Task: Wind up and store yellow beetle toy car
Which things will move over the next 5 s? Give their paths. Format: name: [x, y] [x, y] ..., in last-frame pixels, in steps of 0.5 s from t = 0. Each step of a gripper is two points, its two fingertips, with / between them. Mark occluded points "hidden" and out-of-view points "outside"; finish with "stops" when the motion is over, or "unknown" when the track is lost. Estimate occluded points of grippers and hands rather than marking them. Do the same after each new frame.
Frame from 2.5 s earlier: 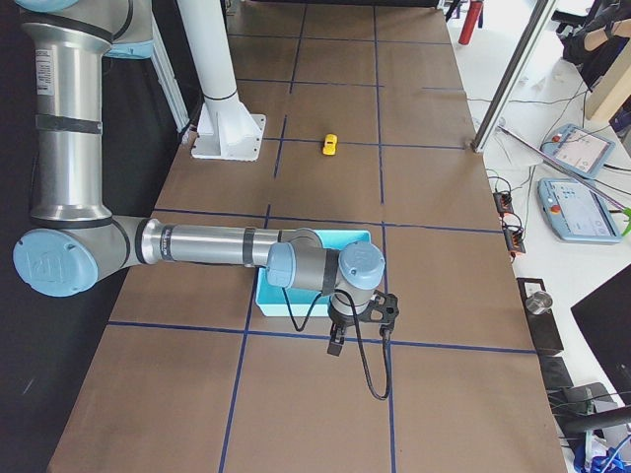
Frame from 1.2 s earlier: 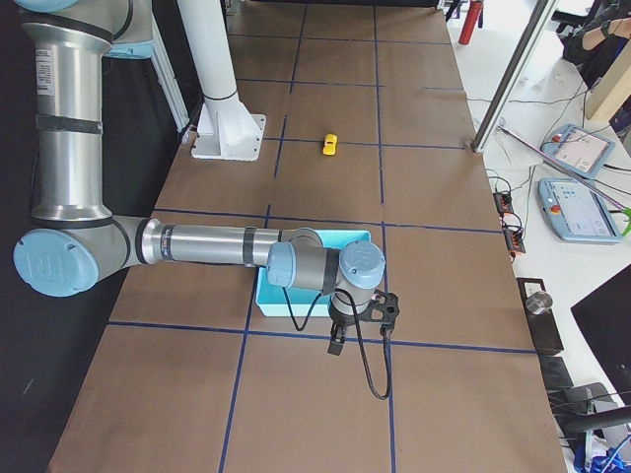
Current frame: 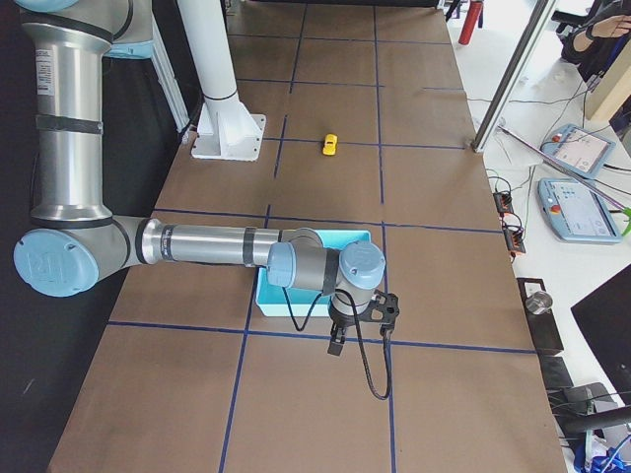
robot's left gripper: outside [378, 3]/[370, 10] [381, 27]/[368, 33] [375, 58]/[357, 63] [357, 86]/[337, 86] [336, 106]/[315, 106] [337, 117]/[315, 118] [331, 129]/[309, 128] [326, 130]/[305, 128] [333, 133]/[313, 132] [336, 139]/[316, 137]

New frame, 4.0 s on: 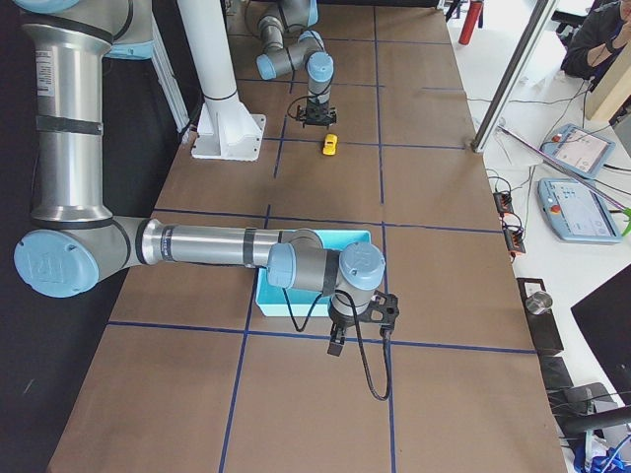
robot's left gripper: [326, 130]/[305, 128] [333, 133]/[313, 132] [336, 139]/[316, 137] [337, 142]/[317, 140] [338, 144]/[319, 142] [338, 146]/[320, 144] [334, 147]/[324, 146] [337, 145]/[327, 143] [346, 128]/[335, 128] [337, 135]/[327, 134] [332, 140]/[322, 139]

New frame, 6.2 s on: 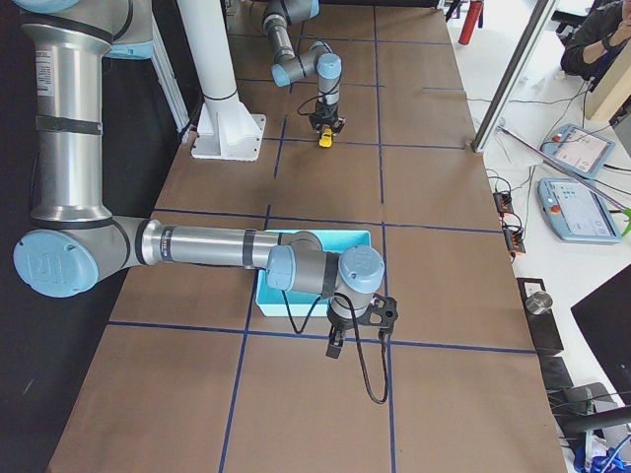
yellow beetle toy car: [326, 138] [325, 130] [321, 133] [315, 160] [310, 187] [306, 208] [302, 230] stops
robot's left gripper: [330, 140]/[320, 139] [328, 133]/[319, 131] [327, 123]/[315, 121] [337, 106]/[318, 104] [346, 84]/[326, 84] [365, 46]/[346, 50] [373, 1]/[357, 10] outside stops
robot's right gripper: [340, 316]/[332, 349] [340, 316]/[332, 350] [340, 316]/[332, 350] [340, 316]/[332, 350] [340, 316]/[332, 350] [340, 315]/[332, 349] [354, 300]/[352, 335] [345, 292]/[345, 325] [344, 263]/[349, 295] [366, 197]/[379, 225] [347, 167]/[366, 190]

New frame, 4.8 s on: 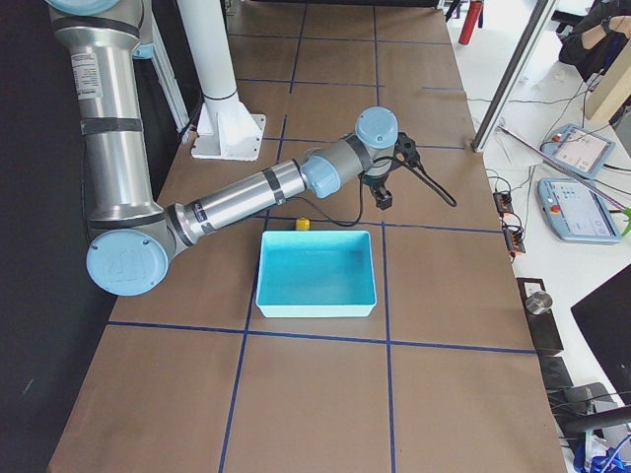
robot's right gripper: [356, 172]/[373, 197] [331, 162]/[353, 180] [316, 173]/[340, 184] [311, 199]/[338, 201] [296, 208]/[323, 206] [289, 214]/[316, 212] [288, 220]/[314, 219] [286, 225]/[312, 224] [284, 229]/[309, 228] [286, 232]/[305, 231] [289, 231]/[302, 231]

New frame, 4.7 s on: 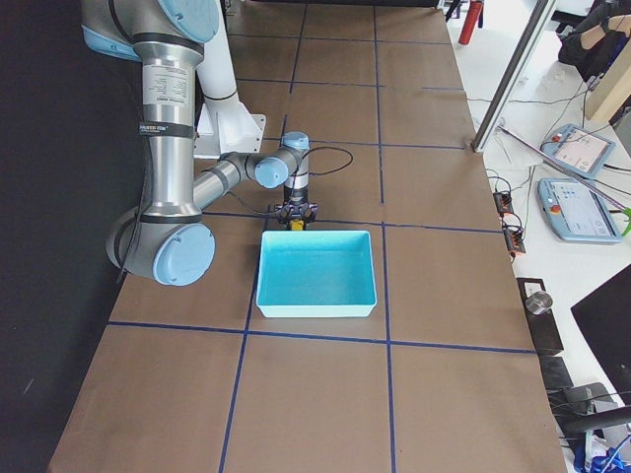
yellow beetle toy car: [297, 230] [306, 220] [315, 210] [321, 216] [321, 252] [321, 273] [319, 277] [316, 277] [315, 278] stops
robot's right gripper: [288, 233]/[302, 232] [292, 225]/[305, 224] [311, 200]/[324, 200] [315, 224]/[329, 223] [313, 259]/[328, 258] [312, 273]/[327, 273] [311, 276]/[326, 276] [309, 275]/[323, 276] [301, 269]/[327, 270] [306, 261]/[335, 263] [330, 260]/[362, 271]

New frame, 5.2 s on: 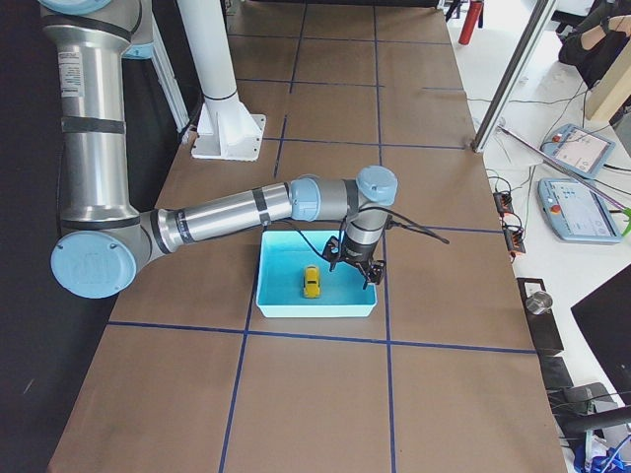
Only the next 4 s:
robot's right gripper: [333, 270]/[363, 285] [331, 293]/[353, 321] [343, 289]/[339, 323] [333, 301]/[325, 336] [322, 312]/[316, 348] stops

